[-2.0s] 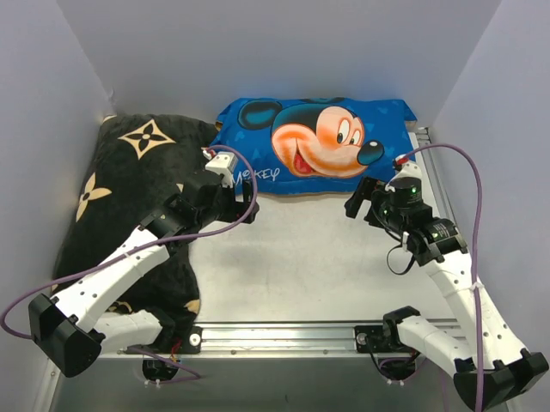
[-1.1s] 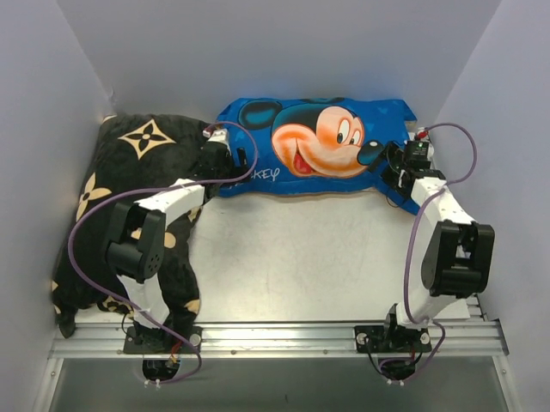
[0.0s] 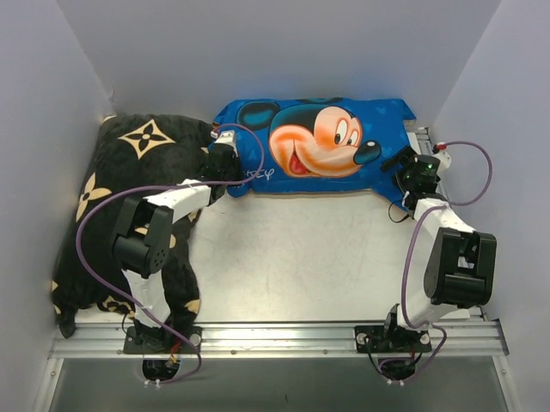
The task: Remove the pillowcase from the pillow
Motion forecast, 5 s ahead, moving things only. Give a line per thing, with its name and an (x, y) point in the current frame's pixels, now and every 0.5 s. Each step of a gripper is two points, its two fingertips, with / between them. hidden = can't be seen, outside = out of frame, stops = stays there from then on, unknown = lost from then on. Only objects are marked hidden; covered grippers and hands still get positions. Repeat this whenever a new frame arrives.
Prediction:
blue and yellow Mickey pillowcase: (314, 147) (314, 145) (312, 178) (309, 194) (311, 178) (315, 176) (321, 177) (331, 203) (342, 234) stops
robot's left gripper: (242, 175)/(242, 175) (243, 173)/(243, 173) (228, 171)/(228, 171) (238, 156)/(238, 156) (240, 140)/(255, 136) (244, 142)/(257, 138) (247, 151)/(264, 146) (252, 196)/(271, 192) (231, 193)/(257, 189) (243, 232)/(269, 234) (259, 259)/(282, 265)
robot's right gripper: (384, 162)/(404, 182) (385, 167)/(386, 168) (403, 175)/(405, 178) (392, 148)/(395, 151) (375, 104)/(396, 124) (312, 142)/(344, 146) (308, 195)/(326, 194) (343, 180)/(346, 180) (322, 194)/(333, 194) (300, 203)/(330, 199) (304, 245)/(321, 241)

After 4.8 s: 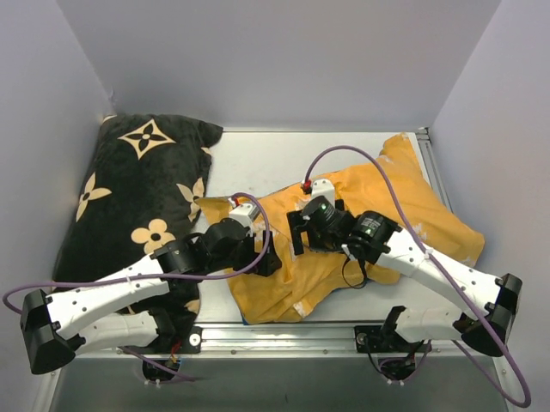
blue and yellow Mickey pillowcase: (345, 234) (345, 233) (349, 224) (353, 224) (357, 231) (354, 230) (352, 229) (352, 229) (352, 226) (361, 209) (360, 201)
white pillow: (343, 233) (343, 232) (346, 222) (348, 220) (350, 227) (348, 227) (347, 227) (347, 226) (347, 221) (354, 204) (352, 196)
robot's left gripper: (255, 257)/(280, 262) (264, 252)/(287, 258) (264, 237)/(264, 237) (257, 247)/(257, 247) (268, 250)/(268, 250) (268, 246)/(268, 246) (267, 245)/(267, 245) (264, 242)/(264, 242) (262, 234)/(262, 234) (252, 245)/(252, 245) (252, 250)/(269, 250)
robot's right gripper: (295, 241)/(326, 232) (309, 228)/(313, 228) (316, 204)/(319, 204) (326, 199)/(328, 200) (318, 239)/(331, 241) (307, 233)/(325, 230) (276, 237)/(299, 230) (281, 231)/(312, 225) (292, 212)/(295, 212) (324, 185)/(327, 186) (313, 180)/(316, 181)

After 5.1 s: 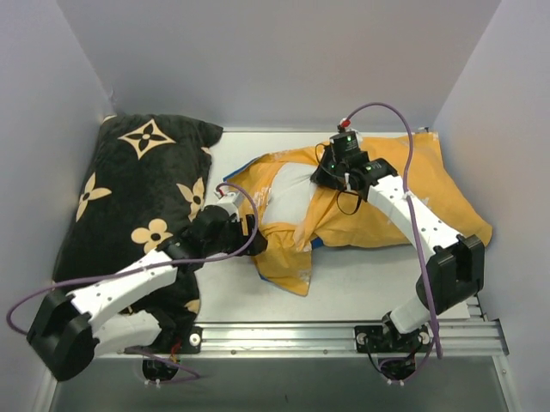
blue and yellow Mickey pillowcase: (359, 200) (358, 198) (356, 197) (356, 197) (354, 196) (354, 196) (356, 197) (358, 200) (351, 211) stops
white pillow: (351, 195) (349, 193) (346, 191) (345, 191) (344, 191) (343, 191) (344, 193) (344, 199) (336, 212) (332, 216) (332, 216)
robot's left gripper: (250, 243)/(269, 244) (249, 238)/(272, 241) (246, 260)/(247, 260) (242, 233)/(264, 232) (250, 233)/(258, 233) (249, 248)/(249, 248) (251, 248)/(251, 248) (242, 235)/(246, 233) (220, 224)/(238, 215) (219, 184)/(244, 181) (231, 197)/(254, 197)
robot's right gripper: (312, 178)/(314, 179) (306, 177)/(308, 178) (304, 174)/(307, 175) (304, 173)/(307, 174) (301, 170)/(304, 171) (307, 165)/(309, 166) (309, 167)/(312, 168) (309, 183)/(311, 184) (292, 207)/(294, 207) (288, 213)/(290, 213) (288, 213)/(291, 213)

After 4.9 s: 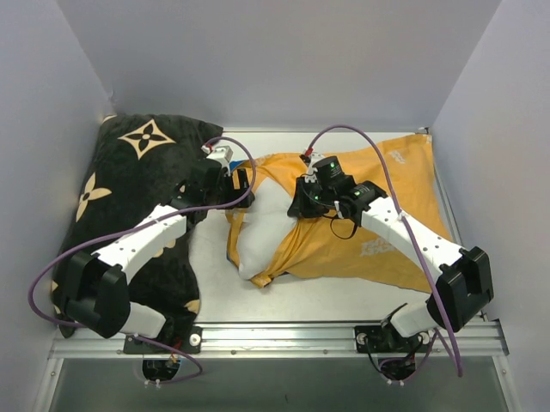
blue and yellow Mickey pillowcase: (349, 215) (350, 215) (352, 217) (352, 219) (354, 220) (353, 221) (352, 219) (351, 215) (343, 211) (337, 209) (337, 209)
white pillow: (332, 216) (332, 218) (336, 219) (337, 220) (337, 220) (338, 221) (342, 217) (343, 206) (333, 200) (325, 199) (323, 200)
robot's left gripper: (230, 197)/(254, 197) (235, 195)/(236, 195) (236, 199)/(236, 199) (239, 204)/(239, 204) (241, 204)/(241, 204) (238, 191)/(238, 191) (245, 179)/(245, 179) (242, 196)/(256, 187) (233, 174)/(252, 166) (242, 197)/(260, 194) (252, 197)/(260, 192)
robot's right gripper: (288, 214)/(291, 213) (292, 214)/(294, 214) (309, 214)/(312, 214) (273, 221)/(299, 209) (253, 228)/(279, 208) (280, 219)/(283, 218) (297, 219)/(300, 218) (296, 175)/(299, 176) (281, 171)/(283, 172) (264, 169)/(267, 170) (263, 169)/(266, 169)

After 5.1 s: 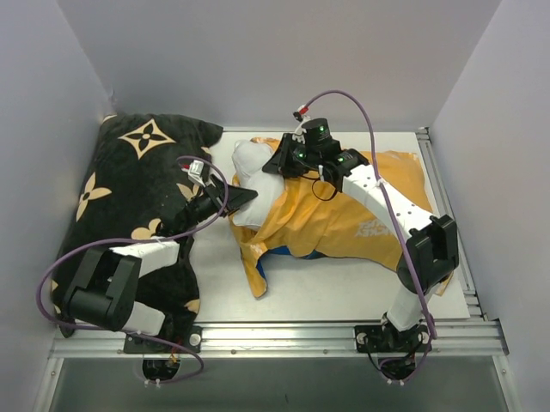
blue and yellow Mickey pillowcase: (337, 209) (337, 209) (338, 207) (336, 205) (335, 205) (334, 208) (329, 213) (339, 218) (346, 226) stops
white pillow: (323, 200) (323, 200) (323, 200) (322, 198) (321, 198) (298, 180) (289, 186) (300, 215) (297, 236) stops
robot's left gripper: (252, 198)/(257, 192) (262, 196)/(265, 190) (266, 197)/(269, 195) (260, 196)/(260, 196) (258, 194)/(258, 194) (226, 161)/(226, 161) (222, 165)/(222, 165) (247, 247)/(247, 247) (252, 264)/(252, 264) stops
robot's right gripper: (263, 170)/(265, 170) (260, 172)/(263, 173) (258, 175)/(263, 176) (279, 161)/(305, 163) (300, 189)/(312, 189) (353, 178)/(355, 179) (315, 184)/(342, 186) (297, 142)/(327, 139) (268, 181)/(294, 170) (250, 183)/(276, 172) (260, 181)/(262, 180)

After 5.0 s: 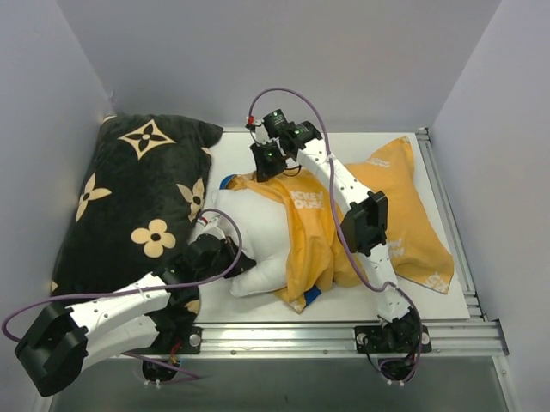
blue and yellow Mickey pillowcase: (348, 226) (341, 226) (333, 226) (327, 224) (326, 225) (321, 219) (324, 214) (313, 227) (310, 230) stops
white pillow: (299, 236) (297, 228) (294, 219) (291, 208) (286, 200) (248, 172) (243, 179) (238, 188) (239, 192) stops
robot's left gripper: (254, 263)/(254, 263) (244, 250)/(244, 250) (225, 217)/(225, 217) (217, 195)/(217, 195) (220, 183)/(220, 183) (175, 144)/(175, 144) (167, 157)/(167, 157) (159, 159)/(184, 147) (201, 151)/(235, 154) (227, 183)/(237, 183) (231, 184)/(231, 184)
robot's right gripper: (259, 181)/(261, 180) (314, 154)/(316, 155) (311, 143)/(326, 145) (311, 175)/(342, 173) (298, 216)/(308, 214) (346, 208)/(349, 208) (355, 199)/(358, 200) (313, 245)/(316, 245) (297, 253)/(299, 253) (291, 254)/(294, 253) (295, 215)/(323, 213)

